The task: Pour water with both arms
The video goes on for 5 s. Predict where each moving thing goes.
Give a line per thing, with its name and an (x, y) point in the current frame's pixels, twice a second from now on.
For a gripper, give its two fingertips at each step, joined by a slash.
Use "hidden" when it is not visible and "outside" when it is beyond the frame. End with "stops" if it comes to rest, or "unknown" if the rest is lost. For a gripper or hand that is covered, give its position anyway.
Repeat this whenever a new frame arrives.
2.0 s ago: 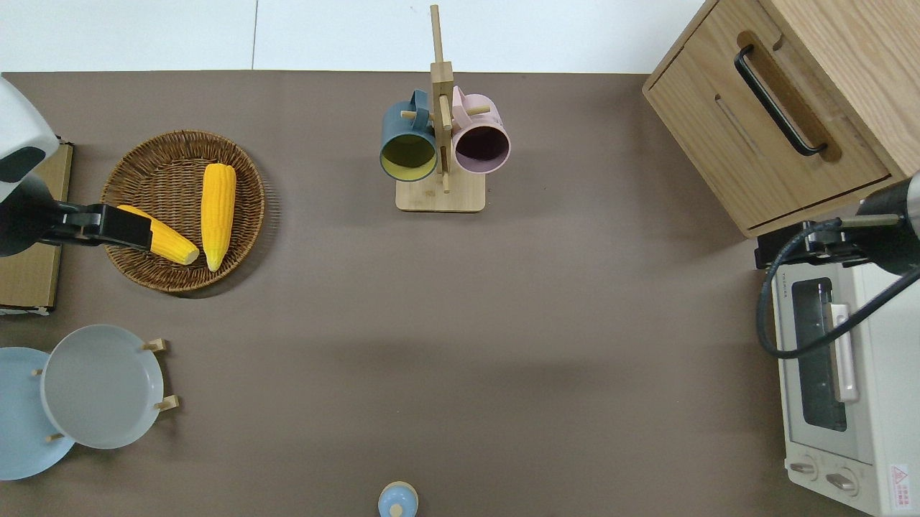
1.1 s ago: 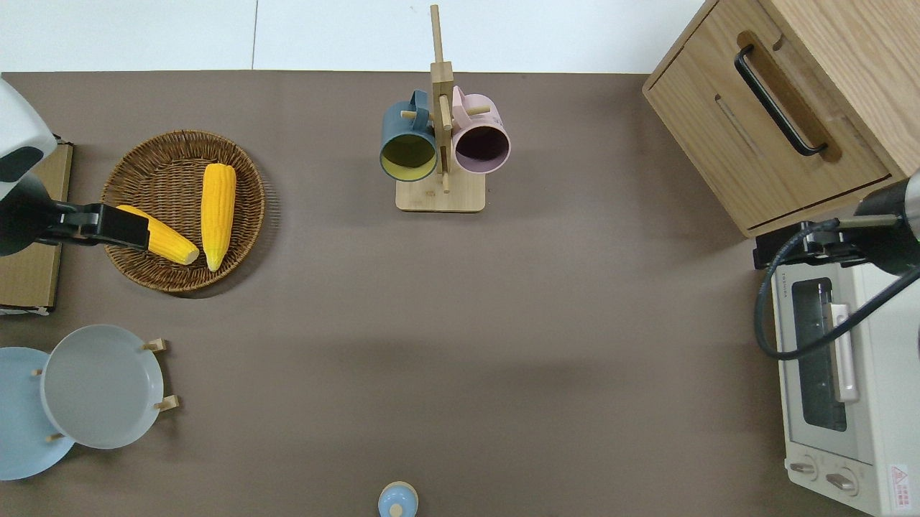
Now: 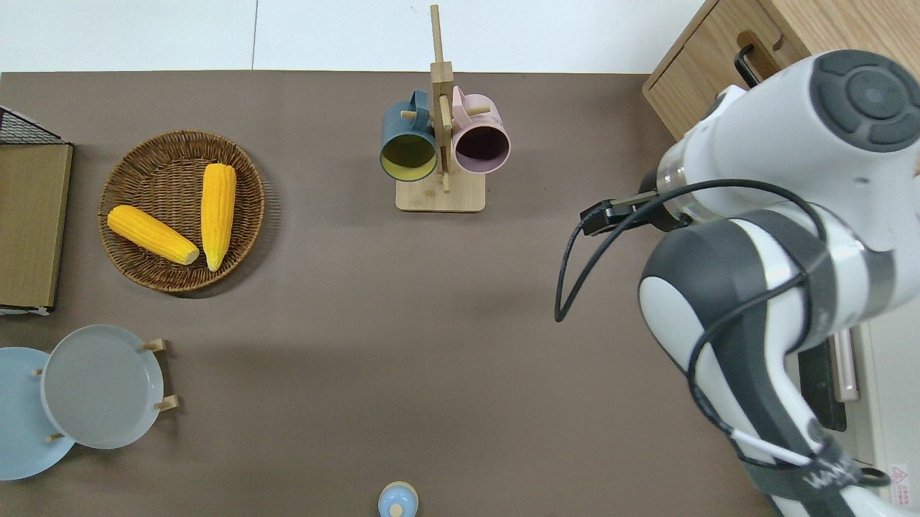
pink mug: (480, 135) (480, 135) (480, 135) (481, 134) (481, 134) (482, 131) (482, 125) (484, 117) (509, 115) (564, 122) (589, 149)
right gripper: (584, 215)/(588, 233) (538, 194)/(545, 207) (487, 156)/(492, 178) (479, 147)/(486, 171) (478, 143)/(487, 167) (479, 140)/(488, 162) (485, 137)/(492, 153) (488, 132)/(496, 148) (515, 131)/(522, 146) (574, 135)/(580, 151) (600, 158)/(606, 173)

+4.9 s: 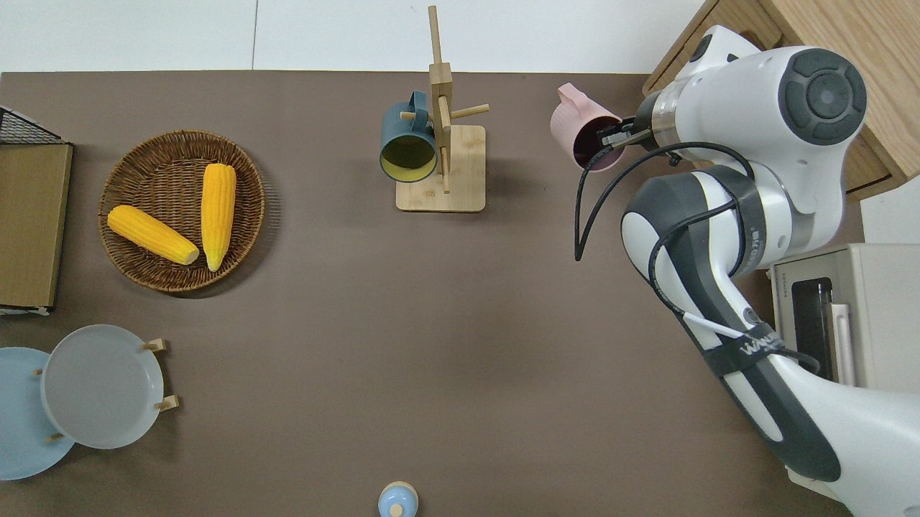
pink mug: (586, 128) (596, 207) (576, 239) (431, 301) (379, 311) (355, 306) (333, 302) stops
white and clear water bottle: hidden hidden hidden (37, 270) (51, 276) (68, 283) (85, 289) (97, 288) (107, 287) (129, 293) (174, 313)
left gripper: outside outside outside (70, 287)/(78, 270) (87, 294)/(94, 276) (108, 302)/(114, 285) (128, 309)/(132, 291) (141, 308)/(145, 291) (151, 307)/(156, 290) (167, 316)/(175, 299) (199, 343)/(218, 324)
right gripper: (597, 139)/(602, 155) (610, 210)/(618, 222) (590, 241)/(601, 249) (446, 301)/(459, 305) (394, 311)/(408, 314) (369, 307)/(385, 310) (351, 298)/(367, 303) (372, 265)/(382, 280) (430, 237)/(435, 261) (530, 228)/(536, 256) (612, 236)/(616, 262)

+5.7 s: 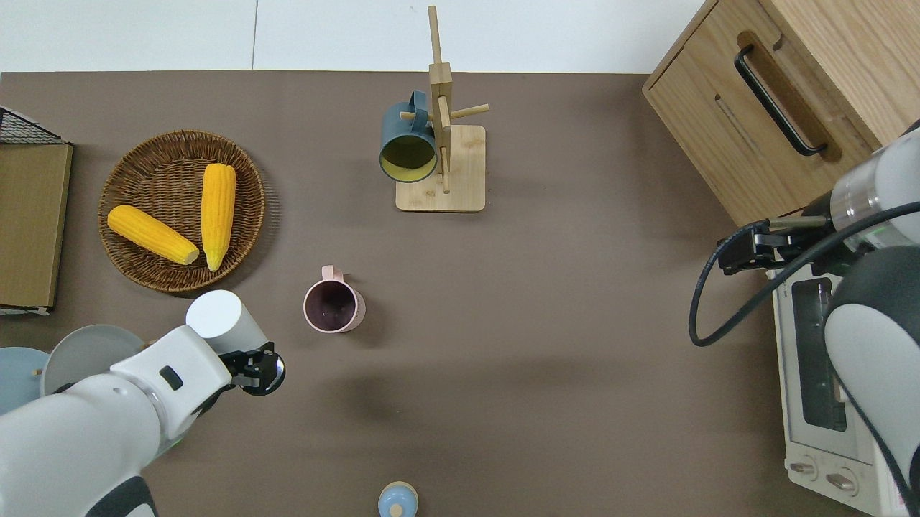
white and clear water bottle: (234, 340) (289, 370) (318, 364) (308, 367) (306, 365) (308, 362) stops
left gripper: (241, 379)/(275, 358) (294, 402)/(326, 383) (316, 396)/(352, 382) (297, 389)/(340, 381) (291, 380)/(339, 377) (289, 370)/(341, 373) (287, 361)/(342, 367) (284, 354)/(342, 360) (282, 350)/(342, 355) stops

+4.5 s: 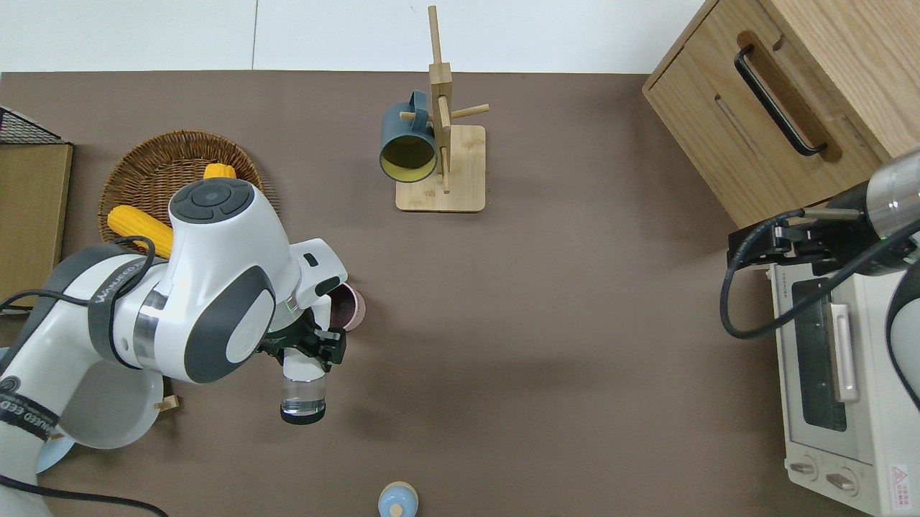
white and clear water bottle: (306, 352) (305, 355) (305, 359) (305, 363) (305, 366) (306, 365) (309, 353) (309, 356) (312, 369) (281, 361) (175, 290)
left gripper: (279, 346)/(342, 350) (276, 348)/(340, 353) (276, 352)/(339, 356) (276, 357)/(339, 360) (276, 360)/(340, 363) (279, 358)/(342, 361) (283, 345)/(346, 346) (285, 353)/(348, 355) (295, 378)/(346, 379) (275, 379)/(316, 371) (194, 317)/(216, 299)

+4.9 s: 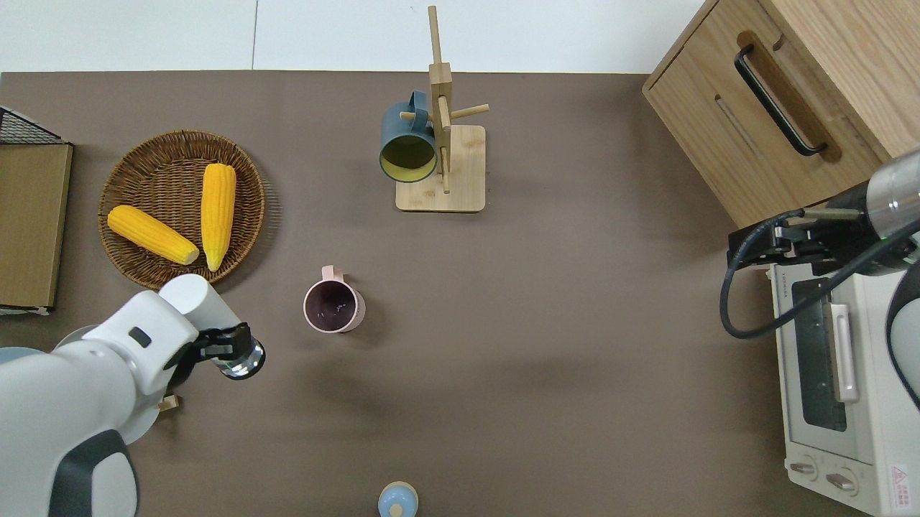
white and clear water bottle: (211, 326) (79, 197) (7, 157) hidden hidden hidden hidden hidden hidden hidden hidden
left gripper: (223, 356)/(250, 336) (122, 220)/(131, 205) outside outside outside outside outside outside outside outside outside

